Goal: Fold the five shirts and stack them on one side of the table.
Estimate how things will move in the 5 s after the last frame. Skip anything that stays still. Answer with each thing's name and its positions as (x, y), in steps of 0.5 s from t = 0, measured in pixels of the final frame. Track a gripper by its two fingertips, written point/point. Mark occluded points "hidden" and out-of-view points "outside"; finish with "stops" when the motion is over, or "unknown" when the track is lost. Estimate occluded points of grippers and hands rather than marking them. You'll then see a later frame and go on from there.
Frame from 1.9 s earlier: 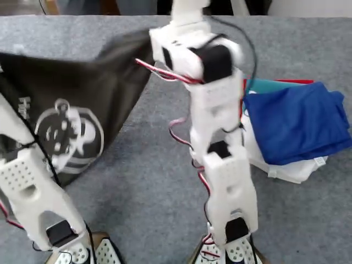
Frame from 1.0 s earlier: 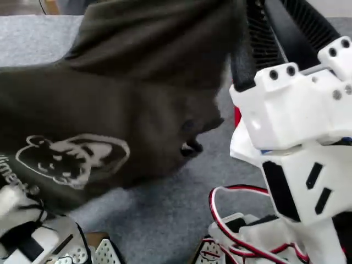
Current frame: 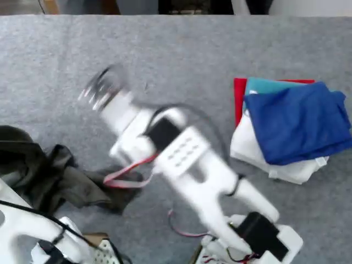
dark olive printed T-shirt: (52, 174) (45, 172) (60, 162) (80, 151) (100, 139) (107, 135) (107, 136) (107, 137) (106, 134) (105, 131) (106, 136)
left gripper: outside outside (4, 139)/(7, 141) (6, 141)/(9, 143) (10, 144)/(12, 146) (9, 146)/(11, 149) (5, 148)/(7, 150) (1, 150)/(3, 152) (1, 132)/(3, 135) (1, 115)/(3, 117) (12, 119)/(15, 121)
right gripper: (120, 160)/(134, 143) (106, 191)/(116, 179) (136, 161)/(142, 155) (163, 128)/(168, 125) (180, 104)/(187, 101) (174, 102)/(183, 97) (152, 115)/(163, 108) (131, 128)/(143, 118) (141, 78)/(150, 71) (151, 28)/(157, 25) (149, 54)/(154, 51)

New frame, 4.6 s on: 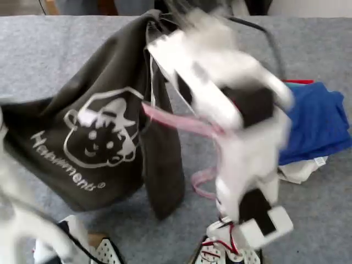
dark olive printed T-shirt: (105, 131) (106, 137) (107, 144) (109, 150) (112, 155) (115, 157) stops
left gripper: (1, 111)/(3, 113) (15, 121)/(17, 123) (29, 131)/(31, 132) (22, 138)/(25, 139) (12, 145)/(15, 146) (7, 148)/(10, 149) stops
right gripper: (153, 18)/(158, 15) (148, 63)/(153, 60) (143, 108)/(147, 106) (153, 138)/(157, 136) (171, 169)/(176, 166) (184, 168)/(194, 163) (176, 141)/(190, 135) (171, 138)/(183, 133) (173, 154)/(182, 150) (162, 137)/(173, 132) (146, 114)/(160, 107)

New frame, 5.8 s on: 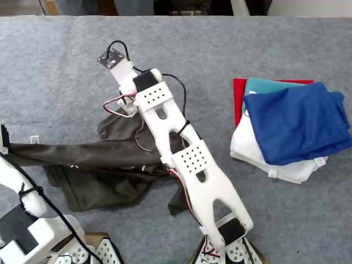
dark olive printed T-shirt: (117, 158) (117, 158) (117, 157) (113, 129) (143, 91) (122, 121) (107, 113) (112, 128) (117, 142) (122, 147) (120, 150)
left gripper: (6, 150)/(9, 151) (6, 150)/(9, 151) (8, 148)/(11, 150) (6, 104)/(9, 106) (0, 80)/(1, 82) outside (0, 59)/(3, 61) (17, 95)/(19, 96) (31, 130)/(34, 131) (37, 162)/(40, 163) (37, 176)/(39, 176)
right gripper: (131, 112)/(145, 103) (135, 111)/(139, 108) (135, 101)/(139, 99) (137, 43)/(142, 41) (275, 7)/(286, 3) (242, 0)/(255, 0) (147, 9)/(153, 7) (156, 42)/(161, 41) (165, 75)/(169, 74) (177, 111)/(181, 109) (197, 148)/(201, 147)

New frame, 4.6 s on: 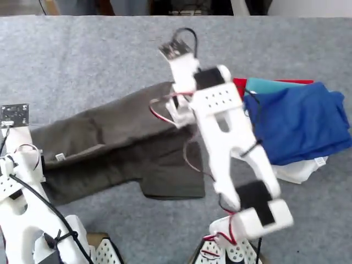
left gripper: (39, 167)/(41, 168) (36, 178)/(39, 178) (30, 183)/(42, 186) (24, 185)/(39, 187) (5, 193)/(23, 195) (9, 157)/(27, 156) (17, 158)/(36, 156) stops
right gripper: (183, 121)/(187, 119) (200, 155)/(205, 153) (198, 167)/(208, 163) (197, 169)/(212, 163) (200, 174)/(216, 168) (162, 156)/(176, 147) (155, 173)/(168, 163) (154, 179)/(166, 168) (152, 180)/(165, 169) (161, 202)/(171, 189) (156, 166)/(168, 155)

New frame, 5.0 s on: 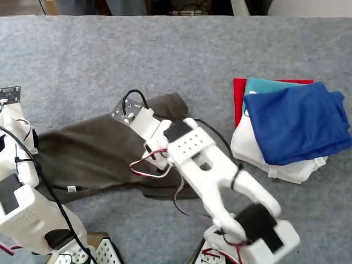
left gripper: (20, 157)/(39, 155) (20, 157)/(39, 155) (15, 161)/(33, 158) (10, 165)/(28, 161) (4, 166)/(20, 161) (12, 172)/(26, 170) (18, 187)/(34, 185) (11, 186)/(25, 181) (2, 174)/(11, 169) (16, 150)/(21, 148) (4, 140)/(7, 140)
right gripper: (156, 166)/(168, 155) (150, 202)/(159, 191) (155, 167)/(167, 159) (161, 132)/(174, 126) (163, 104)/(177, 100) (158, 94)/(172, 88) (159, 101)/(173, 95) (162, 105)/(176, 100) (167, 96)/(181, 91) (178, 105)/(189, 102) (177, 97)/(189, 94)

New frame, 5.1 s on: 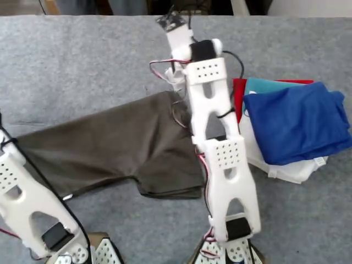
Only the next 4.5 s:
dark olive printed T-shirt: (114, 151) (114, 151) (114, 151) (113, 151) (113, 151) (113, 151) (110, 149) (106, 146) stops
left gripper: (0, 139)/(3, 139) (5, 141)/(9, 140) (3, 150)/(8, 147) (0, 159)/(8, 154) (0, 165)/(8, 160) (0, 173)/(7, 168) (0, 177)/(7, 172) (0, 177)/(7, 172) (0, 177)/(7, 172) (0, 182)/(8, 176)
right gripper: (176, 95)/(188, 91) (174, 112)/(185, 109) (170, 151)/(180, 142) (167, 189)/(175, 176) (165, 203)/(171, 191) (163, 200)/(167, 194) (160, 178)/(162, 175) (144, 145)/(147, 142) (140, 134)/(144, 129) (141, 136)/(151, 125)

